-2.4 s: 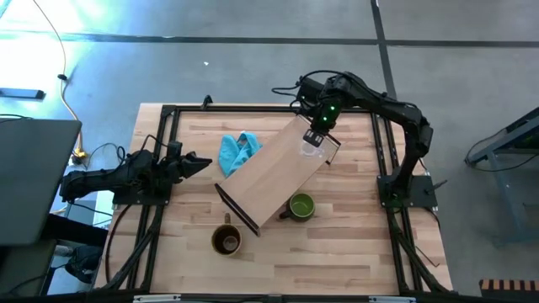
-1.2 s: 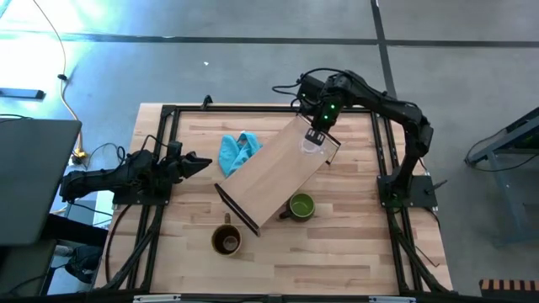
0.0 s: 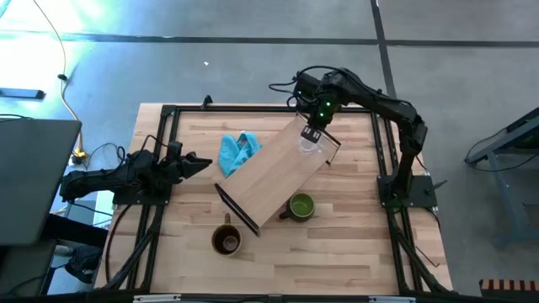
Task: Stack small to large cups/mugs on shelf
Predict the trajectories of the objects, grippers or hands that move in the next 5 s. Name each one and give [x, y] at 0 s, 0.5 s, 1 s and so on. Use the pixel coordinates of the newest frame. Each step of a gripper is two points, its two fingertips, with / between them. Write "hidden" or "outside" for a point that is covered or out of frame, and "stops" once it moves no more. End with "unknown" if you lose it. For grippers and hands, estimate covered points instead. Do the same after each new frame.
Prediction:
robot's right gripper: [313, 129]/[313, 129] [312, 131]/[312, 131] [311, 132]/[311, 132] [310, 133]/[310, 133] [309, 134]/[310, 132] [308, 134]/[310, 131] [306, 132]/[308, 129] [304, 128]/[306, 123] [302, 128]/[304, 123] [306, 138]/[307, 133] [299, 147]/[298, 140]

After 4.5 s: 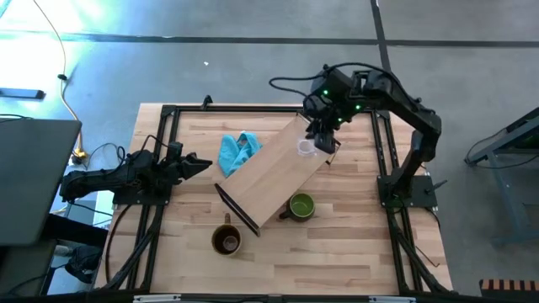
robot's left gripper: [212, 163]/[208, 166] [212, 164]/[208, 167] [212, 165]/[209, 168] [213, 165]/[209, 168] [213, 166]/[209, 169] [213, 164]/[209, 166] [213, 169]/[209, 172] [208, 190]/[201, 191] [205, 194]/[199, 195] stops
robot's right gripper: [306, 138]/[307, 133] [299, 147]/[298, 140] [304, 145]/[303, 137] [306, 150]/[304, 142] [313, 151]/[312, 144] [317, 173]/[316, 167] [317, 189]/[316, 184] [321, 199]/[321, 195] [316, 208]/[318, 204] [315, 200]/[319, 198] [310, 206]/[314, 205]

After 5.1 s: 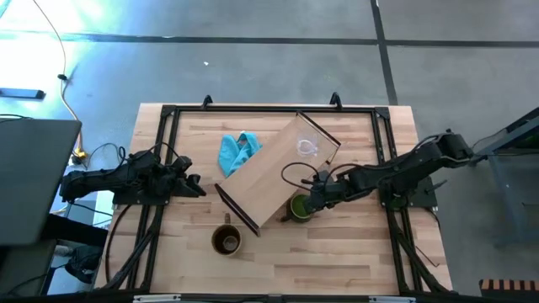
dark mug with green interior: [300, 209] [304, 219] [316, 218] [323, 218] [329, 219] [335, 216] stops
robot's right gripper: [311, 206]/[314, 205] [316, 211]/[316, 211] [326, 207]/[326, 207] [331, 202]/[331, 202] [335, 202]/[335, 202] [336, 201]/[336, 201] [335, 204]/[335, 204] [334, 206]/[334, 202] [333, 207]/[333, 200] [342, 206]/[344, 200] [339, 208]/[344, 205]

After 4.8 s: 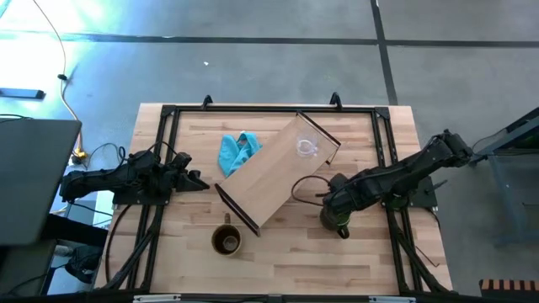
robot's right gripper: [341, 208]/[345, 204] [345, 209]/[350, 207] [348, 218]/[354, 216] [344, 226]/[350, 225] [342, 228]/[348, 230] [333, 228]/[339, 228] [327, 223]/[332, 220] [347, 208]/[354, 208] [338, 207]/[342, 203] [338, 212]/[338, 206] [336, 212]/[335, 205]

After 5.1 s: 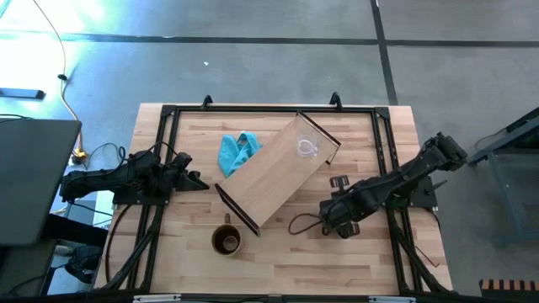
robot's right gripper: [336, 211]/[334, 204] [348, 208]/[352, 204] [348, 213]/[351, 212] [351, 221]/[355, 220] [346, 218]/[354, 218] [344, 221]/[352, 221] [344, 221]/[351, 221] [347, 221]/[350, 220] [344, 217]/[347, 216] [335, 212]/[340, 209] [332, 210]/[339, 205]

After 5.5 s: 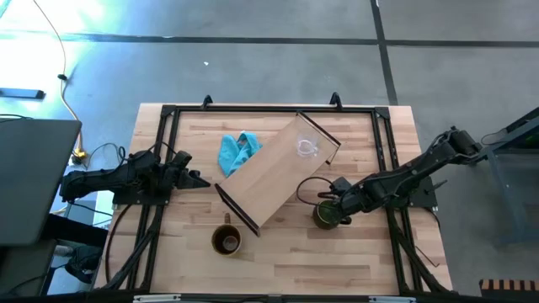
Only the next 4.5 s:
dark mug with green interior: [328, 215] [328, 215] [328, 215] [328, 215] [328, 215] [328, 215] [328, 215] [329, 208] [333, 208] [336, 202]
robot's right gripper: [333, 212]/[339, 207] [335, 211]/[342, 206] [334, 207]/[338, 200] [332, 214]/[331, 205] [336, 230]/[333, 220] [338, 227]/[336, 220] [339, 224]/[337, 217] [331, 218]/[331, 218] [335, 219]/[335, 219] [339, 214]/[339, 214]

